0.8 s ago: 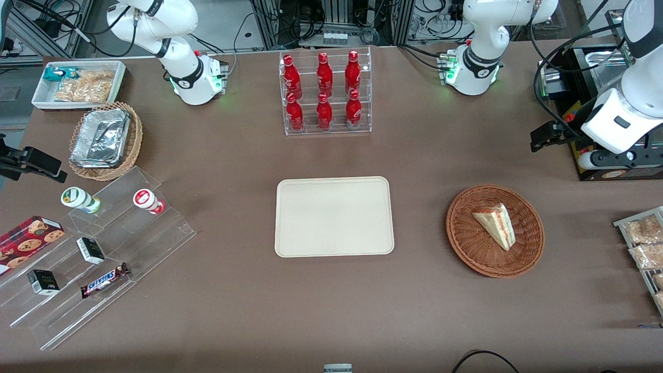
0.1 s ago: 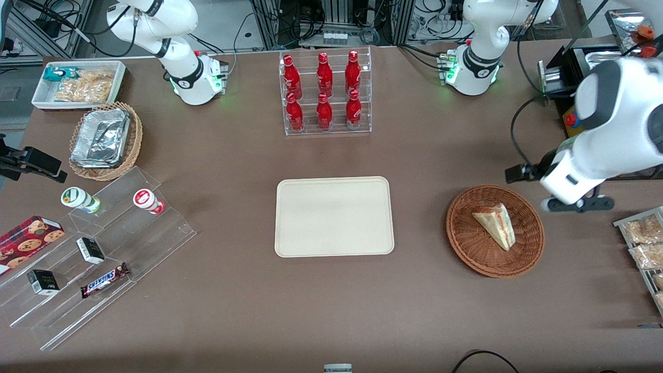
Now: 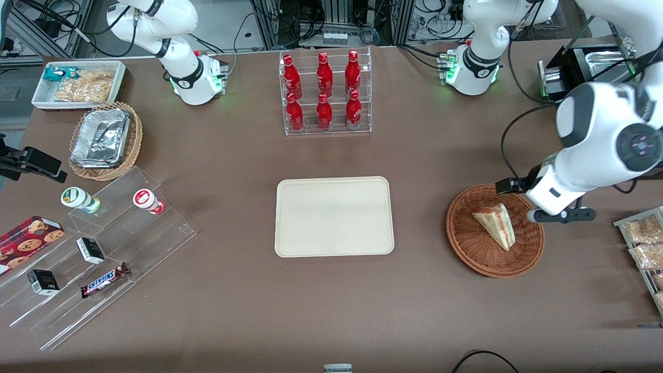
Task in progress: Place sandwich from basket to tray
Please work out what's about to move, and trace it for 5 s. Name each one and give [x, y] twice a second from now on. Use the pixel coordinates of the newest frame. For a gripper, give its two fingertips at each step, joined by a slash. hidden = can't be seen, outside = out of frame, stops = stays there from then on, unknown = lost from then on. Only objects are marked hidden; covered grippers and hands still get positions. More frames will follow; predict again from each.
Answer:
wedge sandwich: [496, 225] [496, 225] [496, 225] [496, 225] [491, 226] [452, 224] [392, 218] [343, 213] [337, 213] stops
gripper: [500, 192]/[534, 191] [490, 207]/[520, 203] [493, 219]/[514, 202] [485, 226]/[502, 208] [490, 222]/[497, 216] [452, 210]/[457, 210] [377, 203]/[382, 202] [340, 202]/[344, 201] [331, 202]/[339, 200] [328, 205]/[356, 199] [376, 200]/[409, 192]

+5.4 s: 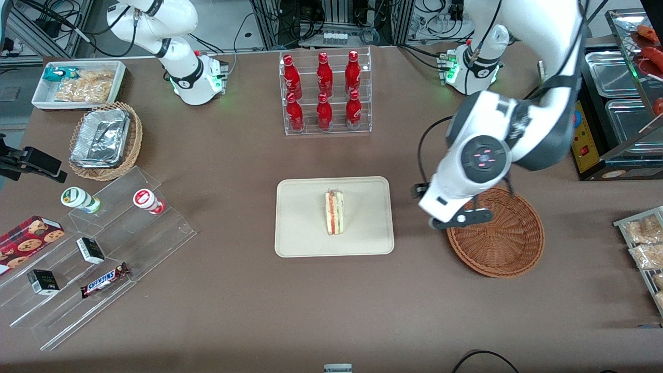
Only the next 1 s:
gripper: [422, 194]/[456, 189] [491, 164]/[530, 165] [547, 141]/[590, 140]

